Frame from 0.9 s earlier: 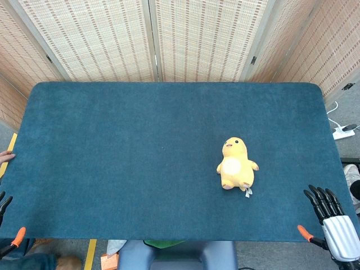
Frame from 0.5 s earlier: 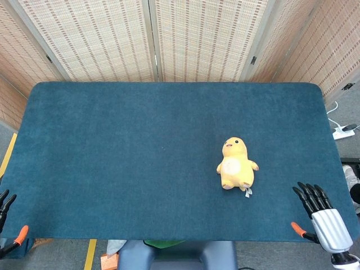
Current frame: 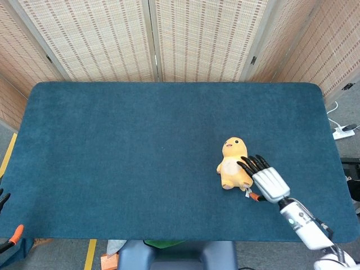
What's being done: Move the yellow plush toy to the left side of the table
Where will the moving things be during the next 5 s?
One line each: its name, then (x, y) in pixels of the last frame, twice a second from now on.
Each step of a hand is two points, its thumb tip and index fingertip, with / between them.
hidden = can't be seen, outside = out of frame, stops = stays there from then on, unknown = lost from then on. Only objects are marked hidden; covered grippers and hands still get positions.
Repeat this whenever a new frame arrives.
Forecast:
yellow plush toy: (236, 165) (227, 163) (192, 181) (170, 194) (168, 195) (168, 196) (168, 196) (168, 197) (158, 198) (125, 202) (90, 196)
left robot hand: (22, 226)/(10, 194) (21, 226)/(9, 194) (21, 226)/(9, 195) (23, 228)/(11, 196) (26, 229)/(17, 197) (72, 233)/(74, 200) (133, 228)/(149, 199) (162, 221)/(185, 193) (161, 218)/(176, 197) (127, 221)/(144, 202) (93, 214)/(109, 193)
right robot hand: (250, 194)/(237, 162) (230, 184)/(221, 164) (196, 198)/(184, 184) (177, 210)/(158, 194) (198, 213)/(175, 189) (262, 225)/(253, 191) (314, 237)/(321, 199) (332, 240)/(344, 201) (334, 241)/(346, 202) (331, 244)/(343, 205) (317, 244)/(325, 206)

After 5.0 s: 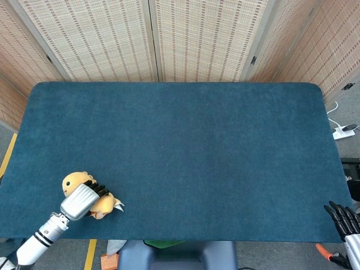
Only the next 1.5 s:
yellow plush toy: (90, 196) (85, 201) (94, 212) (102, 210)
left robot hand: (93, 214)/(109, 193) (89, 218)/(105, 188) (90, 224)/(103, 190) (74, 226)/(83, 189)
right robot hand: (317, 244)/(325, 206) (309, 243)/(315, 205) (305, 244)/(309, 206) (305, 246)/(310, 208)

